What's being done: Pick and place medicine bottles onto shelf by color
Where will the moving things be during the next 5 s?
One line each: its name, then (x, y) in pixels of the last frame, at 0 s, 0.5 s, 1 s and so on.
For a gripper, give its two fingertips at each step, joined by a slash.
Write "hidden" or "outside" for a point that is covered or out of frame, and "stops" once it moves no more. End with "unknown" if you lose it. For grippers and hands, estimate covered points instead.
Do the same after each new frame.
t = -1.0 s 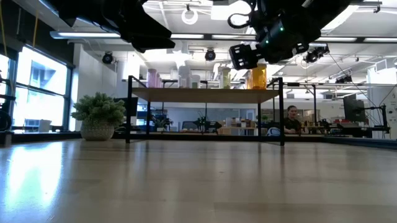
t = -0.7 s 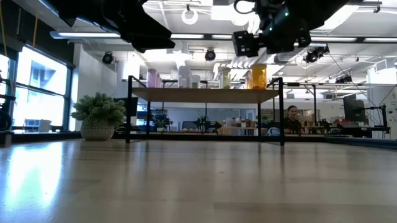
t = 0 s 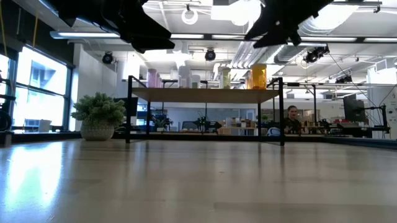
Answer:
robot's left gripper: (175, 46)/(171, 37) (175, 45)/(171, 37) (175, 46)/(171, 37) (161, 41)/(156, 32) (155, 32)/(157, 27) (147, 39)/(150, 32) (144, 58)/(145, 50) (144, 61)/(144, 55) stops
robot's right gripper: (244, 37)/(252, 44) (254, 65)/(255, 65) (258, 72)/(258, 72) (253, 60)/(253, 60) (238, 25)/(238, 25) (234, 29)/(234, 29) (213, 51)/(213, 51) (208, 76)/(208, 76) (205, 86)/(205, 86) (201, 86)/(201, 86) (196, 83)/(196, 83)

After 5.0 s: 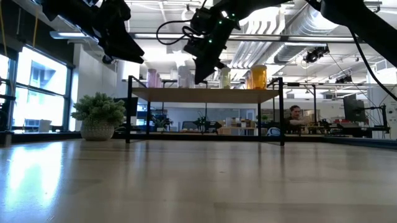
robot's left gripper: (144, 61)/(144, 55) (144, 61)/(144, 55) (138, 62)/(137, 55) (125, 54)/(117, 43) (113, 54)/(102, 42) (108, 43)/(96, 30) (108, 44)/(97, 31) (110, 58)/(104, 49) stops
robot's right gripper: (196, 83)/(196, 83) (192, 81)/(192, 81) (199, 57)/(200, 57) (217, 36)/(217, 36) (248, 34)/(248, 34) (281, 54)/(281, 54) (296, 66)/(296, 66) (299, 73)/(299, 73) stops

